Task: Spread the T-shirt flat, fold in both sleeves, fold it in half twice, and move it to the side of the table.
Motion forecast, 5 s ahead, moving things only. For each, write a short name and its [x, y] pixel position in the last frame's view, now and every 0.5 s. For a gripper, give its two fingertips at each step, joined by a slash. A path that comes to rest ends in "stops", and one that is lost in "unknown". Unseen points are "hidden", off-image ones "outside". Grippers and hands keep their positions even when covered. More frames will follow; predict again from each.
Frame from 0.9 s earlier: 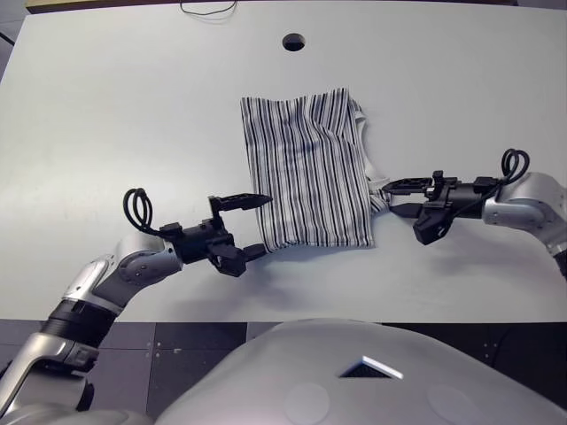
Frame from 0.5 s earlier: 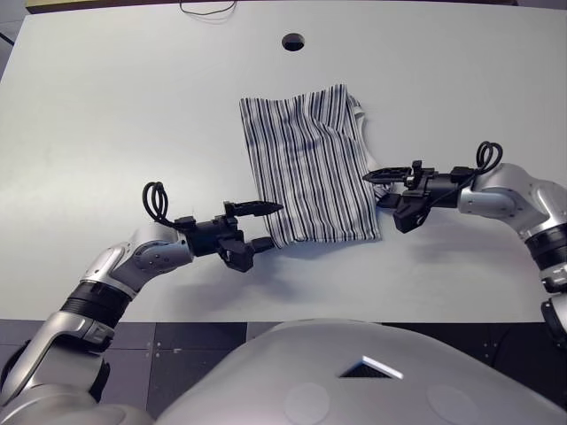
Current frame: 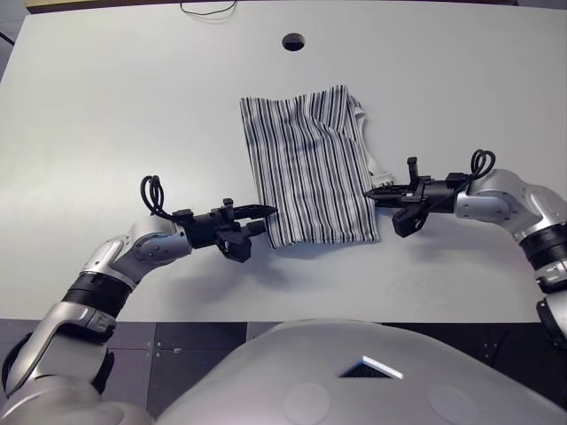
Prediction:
striped T-shirt: [313, 168] [307, 175] [304, 164] [302, 154] [307, 141] [304, 130] [302, 123] [302, 120] [301, 118] [299, 116] [297, 113]
left gripper: [277, 210]/[273, 224] [273, 212]/[270, 214] [265, 187]/[264, 190] [257, 162]/[258, 166] [245, 123]/[265, 151] [231, 100]/[263, 135] [207, 92]/[250, 114] [194, 91]/[244, 92] [190, 99]/[237, 90] [184, 111]/[225, 98] [178, 123]/[214, 106]
right gripper: [363, 194]/[367, 200] [350, 203]/[353, 205] [351, 169]/[352, 172] [352, 135]/[351, 139] [355, 93]/[346, 124] [350, 67]/[338, 105] [375, 57]/[353, 86] [348, 90]/[331, 123] [321, 95]/[307, 130] [325, 65]/[306, 93] [330, 35]/[304, 57]

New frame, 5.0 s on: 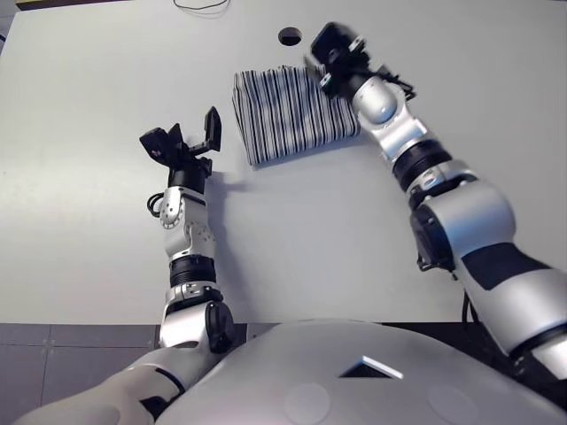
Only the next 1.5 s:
striped T-shirt: [297, 113] [322, 98] [547, 113] [556, 146]
left gripper: [178, 123]/[214, 106] [166, 127]/[199, 110] [176, 125]/[208, 106] [146, 78]/[210, 67]
right gripper: [330, 35]/[304, 57] [327, 90]/[300, 111] [549, 109]/[543, 111] [565, 19]/[535, 0]

